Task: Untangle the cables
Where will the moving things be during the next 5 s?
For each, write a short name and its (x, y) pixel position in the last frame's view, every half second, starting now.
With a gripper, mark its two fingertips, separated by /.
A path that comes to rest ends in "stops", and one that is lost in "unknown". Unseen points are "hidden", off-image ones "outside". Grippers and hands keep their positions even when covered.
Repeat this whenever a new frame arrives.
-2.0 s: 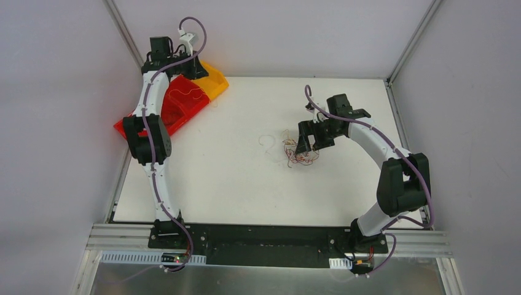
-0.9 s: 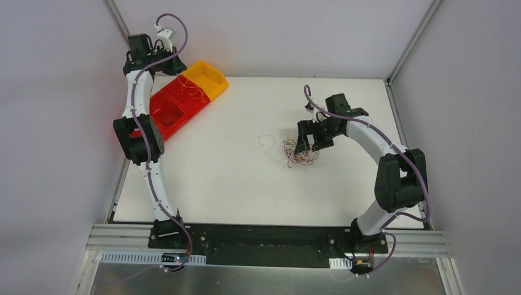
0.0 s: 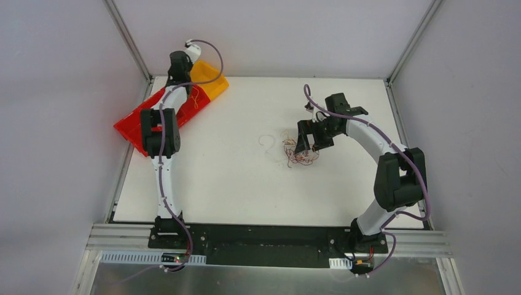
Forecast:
yellow cable: (192, 95) (186, 96) (192, 97) (193, 100) (195, 109) (196, 112) (196, 112) (171, 97) (171, 95) (173, 95) (179, 100)
robot's left gripper: (173, 65)/(173, 66) (177, 90)/(177, 90) (167, 78)/(182, 82) (163, 77)/(181, 81) (176, 91)/(188, 94) (205, 104)/(211, 109) (207, 118)/(207, 118) (179, 87)/(180, 87) (179, 93)/(180, 93) (182, 96)/(182, 96) (190, 103)/(190, 103)

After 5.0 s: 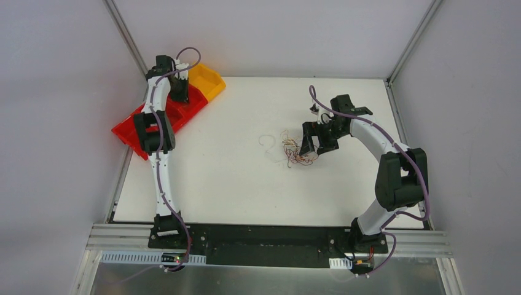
yellow cable: (179, 99) (184, 105) (185, 105) (190, 109) (191, 111) (191, 111) (189, 106) (186, 106) (186, 108) (188, 103) (189, 105)
robot's left gripper: (189, 103)/(190, 103) (189, 110)/(197, 110) (180, 91)/(194, 93) (177, 97)/(189, 98) (184, 93)/(191, 95) (183, 102)/(190, 104) (184, 102)/(185, 102) (172, 91)/(173, 91) (181, 104)/(181, 104) (175, 97)/(183, 101) (174, 88)/(186, 95)

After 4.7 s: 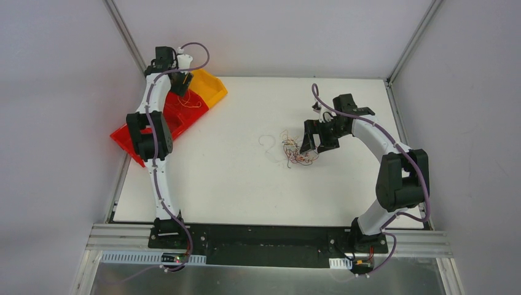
white cable: (274, 147) (274, 147) (274, 147) (274, 147) (275, 148) (277, 145) (268, 105) (237, 74) (217, 69) (180, 56) (172, 61)
multicoloured cable tangle: (300, 152) (300, 152) (299, 152) (297, 152) (298, 152) (299, 152) (308, 150) (319, 150) (327, 152) (334, 152) (335, 153)
robot's left gripper: (170, 88)/(183, 94) (178, 92)/(195, 100) (195, 88)/(211, 95) (258, 132)/(269, 136) (262, 151)/(276, 148) (273, 156)/(273, 156) (250, 81)/(251, 81) (197, 25)/(197, 25) (148, 5)/(148, 4) outside outside
robot's right gripper: (301, 152)/(317, 151) (302, 152)/(318, 151) (303, 154)/(319, 154) (304, 153)/(307, 153) (304, 153)/(304, 153) (309, 154)/(309, 154) (322, 154)/(322, 154) (333, 157)/(333, 157) (339, 161)/(339, 161) (340, 158)/(340, 158) (356, 157)/(356, 157)

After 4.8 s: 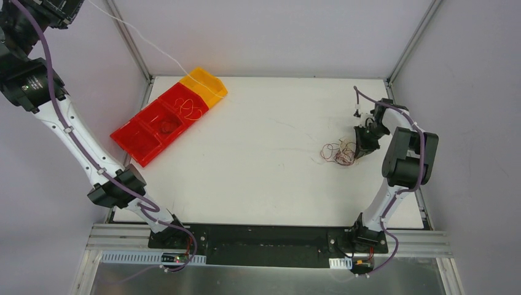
white cable: (155, 47) (207, 90) (260, 132) (277, 161) (269, 179) (267, 180) (263, 175) (249, 106) (241, 72) (250, 83) (268, 116)
multicoloured cable tangle: (339, 152) (328, 153) (317, 154) stops
robot's left gripper: outside outside (256, 108)/(257, 108) (279, 149)/(285, 158) (277, 145)/(278, 162) (288, 149)/(281, 166) (272, 142)/(272, 143) (221, 6)/(221, 7) (232, 25)/(233, 25) (225, 1)/(226, 1) (256, 102)/(256, 102)
robot's right gripper: (355, 157)/(355, 157) (352, 155)/(353, 155) (323, 151)/(323, 151) (322, 153)/(322, 153) (321, 156)/(321, 156) (322, 157)/(322, 157) (330, 155)/(330, 155) (334, 159)/(334, 159) stops

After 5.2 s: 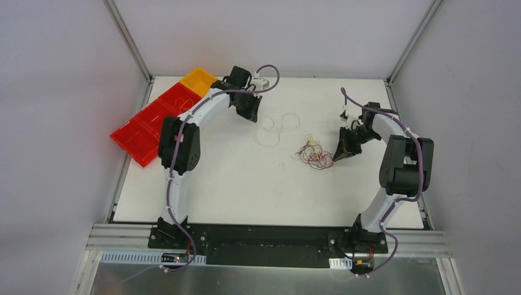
white cable: (275, 130) (269, 128) (266, 128) (265, 129) (266, 128) (244, 92) (213, 66) (203, 80) (199, 81) (195, 81) (198, 78)
robot's left gripper: (257, 121)/(257, 121) (255, 131)/(264, 134) (248, 131)/(258, 133) (245, 128)/(255, 131) (250, 136)/(251, 136) (233, 80)/(234, 80) (200, 49)/(201, 49) (191, 67)/(192, 67) (184, 67)/(184, 67) (176, 64)/(177, 64) (189, 71)/(190, 71)

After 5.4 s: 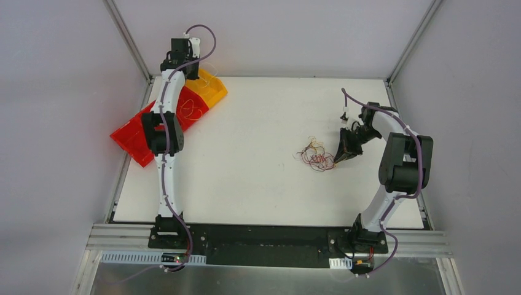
white cable: (204, 76) (193, 64) (193, 71) (198, 81) (206, 85) (207, 87) (208, 89) hidden (205, 86) stops
multicoloured cable tangle: (317, 156) (317, 156) (317, 156) (317, 156) (317, 156) (317, 156) (314, 155) (298, 154) (290, 157) stops
robot's left gripper: (194, 75)/(195, 75) (178, 48)/(179, 48) (176, 53)/(176, 54) (181, 65)/(182, 65) (196, 66)/(196, 66) (198, 80)/(199, 80) (187, 74)/(205, 75) (235, 97)/(249, 107) (272, 143)/(278, 152) (281, 140)/(285, 144) (279, 134)/(285, 138)
robot's right gripper: (335, 161)/(335, 161) (335, 160)/(335, 160) (335, 160)/(335, 160) (334, 160)/(335, 160) (334, 163)/(334, 163) (334, 163)/(334, 163) (332, 160)/(332, 160) (302, 141)/(302, 141) (309, 155)/(309, 155) (312, 157)/(312, 157) (314, 156)/(314, 156)

